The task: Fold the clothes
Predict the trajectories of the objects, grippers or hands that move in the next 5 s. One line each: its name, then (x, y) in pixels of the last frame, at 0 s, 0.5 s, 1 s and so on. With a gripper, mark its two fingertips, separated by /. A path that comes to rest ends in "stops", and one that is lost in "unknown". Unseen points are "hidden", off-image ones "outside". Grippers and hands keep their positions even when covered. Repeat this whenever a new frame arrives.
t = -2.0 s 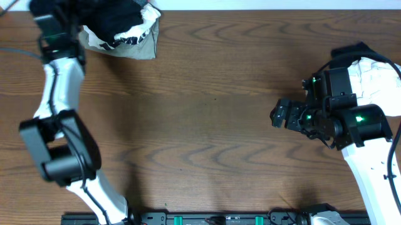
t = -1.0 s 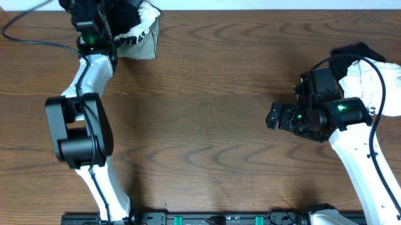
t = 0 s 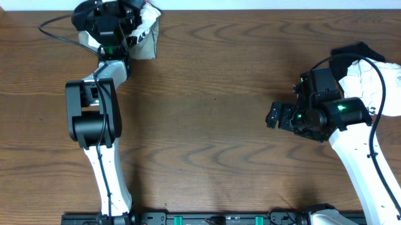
robot's left gripper: (94, 6)/(123, 3) (104, 3)/(132, 2) (104, 4)/(133, 3) outside (72, 101)/(118, 101) (94, 160)/(135, 167) (106, 159)/(142, 163) stops
robot's right gripper: (268, 118)/(298, 128) (268, 118)/(298, 128) (267, 122)/(297, 132) (269, 117)/(299, 127) (286, 135)/(318, 140) (304, 163)/(337, 166) (318, 168)/(354, 174) (318, 170)/(354, 177) (322, 167)/(352, 179) (331, 163)/(362, 178) (339, 153)/(368, 172)

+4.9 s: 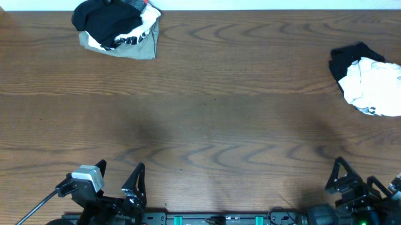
robot's left gripper: (107, 160)/(143, 163) (107, 160)/(143, 163) (107, 160)/(143, 163) (107, 160)/(143, 163) (107, 160)/(143, 163) (107, 160)/(143, 163) (107, 160)/(143, 163) (107, 161)/(143, 164) (113, 132)/(145, 135) (114, 132)/(144, 130) (106, 132)/(135, 125)
robot's right gripper: (340, 157)/(370, 176) (327, 129)/(352, 144) (320, 118)/(342, 129) (314, 115)/(341, 121) (302, 118)/(333, 122) (294, 124)/(327, 125) stops

